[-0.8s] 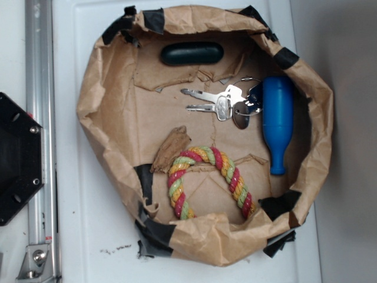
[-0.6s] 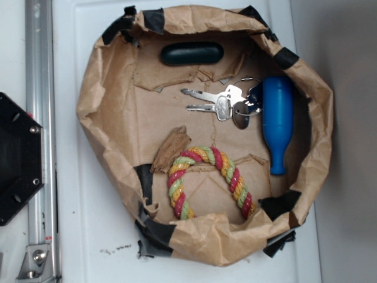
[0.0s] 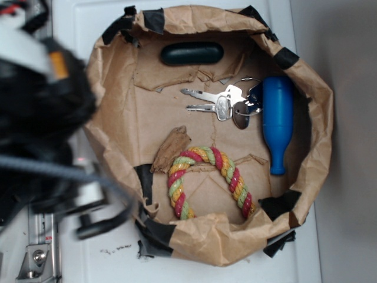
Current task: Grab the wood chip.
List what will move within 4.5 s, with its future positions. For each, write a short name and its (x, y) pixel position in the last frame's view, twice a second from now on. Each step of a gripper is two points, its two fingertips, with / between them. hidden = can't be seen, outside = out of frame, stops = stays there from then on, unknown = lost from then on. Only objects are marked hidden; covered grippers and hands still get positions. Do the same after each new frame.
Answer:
brown wood chip: (171, 149) (171, 149) (171, 149) hidden (171, 139) hidden hidden hidden hidden hidden
multicolored rope toy: (209, 183) (209, 183) (209, 183) (209, 183) (210, 181) (216, 179) (221, 177) (225, 176) stops
black robot gripper: (74, 180)/(68, 121) (130, 172)/(128, 112) (167, 169)/(167, 111) (167, 170)/(167, 117) (151, 164)/(152, 112) (160, 161)/(163, 110) (170, 158)/(174, 108) (175, 140)/(175, 106) (176, 132)/(176, 110) (177, 133)/(177, 117)

